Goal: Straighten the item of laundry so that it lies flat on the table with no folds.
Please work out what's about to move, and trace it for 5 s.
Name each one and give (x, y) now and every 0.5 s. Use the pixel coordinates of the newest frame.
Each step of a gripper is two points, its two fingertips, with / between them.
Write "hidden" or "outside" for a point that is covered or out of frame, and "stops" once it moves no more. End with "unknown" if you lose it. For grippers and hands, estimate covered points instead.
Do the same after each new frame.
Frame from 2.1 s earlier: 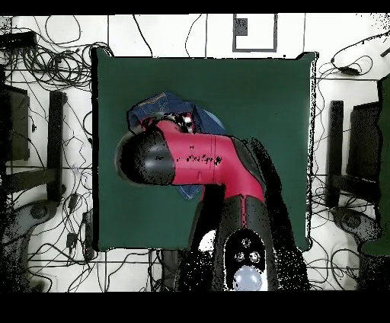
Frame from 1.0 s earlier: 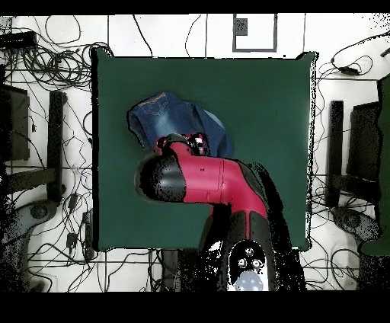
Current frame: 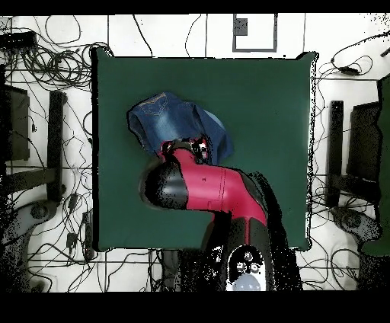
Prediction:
gripper: (188, 137)/(202, 136) (188, 143)/(201, 142) (187, 148)/(200, 147) (189, 149)/(202, 148) (193, 151)/(206, 151) (197, 155)/(211, 156) (194, 155)/(208, 158) (205, 160)/(218, 165) (207, 166)/(219, 171) (202, 169)/(213, 174) (200, 174)/(211, 178)

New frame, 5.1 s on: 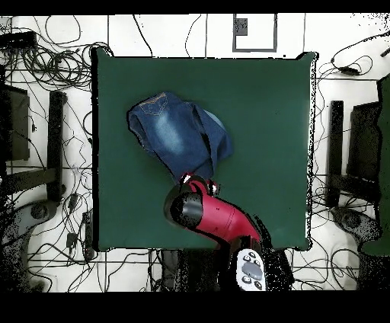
gripper: (199, 174)/(210, 179) (195, 172)/(207, 176) (194, 170)/(205, 174) (195, 171)/(206, 175) (194, 170)/(206, 175) (191, 170)/(202, 174) (189, 172)/(200, 176) (191, 173)/(202, 178) (191, 177)/(202, 181) (190, 180)/(201, 184) (190, 181)/(201, 186)

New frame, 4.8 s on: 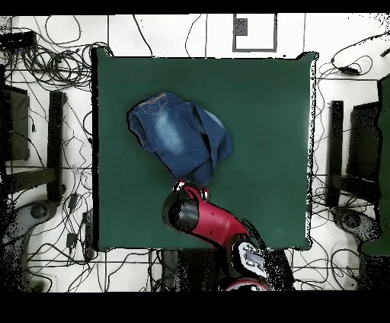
gripper: (190, 181)/(201, 185) (190, 181)/(201, 185) (190, 181)/(201, 185) (190, 181)/(201, 185) (190, 183)/(201, 187) (189, 187)/(200, 191) (189, 190)/(199, 195) (190, 194)/(200, 199) (190, 194)/(200, 199) (193, 195)/(193, 195) (193, 195)/(193, 195)

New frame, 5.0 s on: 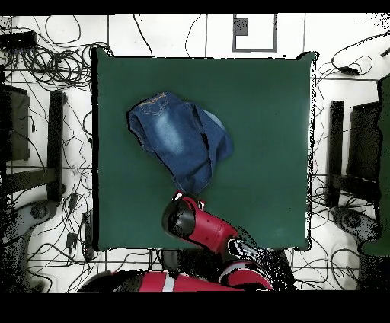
blue denim jeans: (181, 138) (181, 138) (182, 139) (183, 140) (185, 140) (188, 140) (191, 139) (194, 139) (200, 137) (206, 134) (209, 130)
gripper: (193, 195)/(193, 195) (193, 194)/(193, 194) (195, 197)/(195, 197) (202, 207)/(202, 207) (224, 216)/(224, 216) (240, 213)/(240, 213) (246, 198)/(246, 198) (249, 185)/(249, 185) (265, 167)/(265, 167) (284, 138)/(284, 138) (292, 116)/(292, 116)

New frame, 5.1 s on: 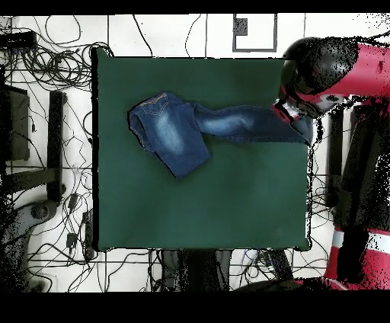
gripper: (293, 112)/(293, 112) (295, 104)/(296, 103) (288, 105)/(300, 96) (285, 104)/(297, 95) (280, 102)/(292, 91) (276, 101)/(288, 90) (264, 108)/(276, 98) (247, 121)/(259, 113) (234, 126)/(247, 118) (223, 128)/(236, 120) (220, 126)/(233, 119)

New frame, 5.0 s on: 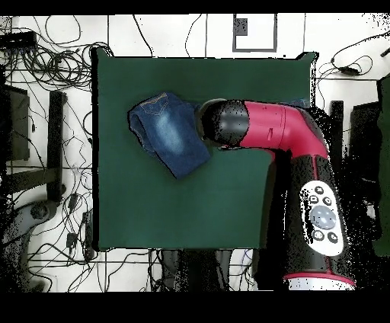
gripper: (220, 126)/(233, 119) (222, 127)/(235, 120) (214, 132)/(227, 126) (206, 137)/(218, 131) (202, 142)/(214, 137) (191, 147)/(204, 142) (184, 150)/(197, 146) (184, 151)/(196, 147) (184, 150)/(196, 146) (184, 151)/(196, 147) (182, 158)/(194, 155)

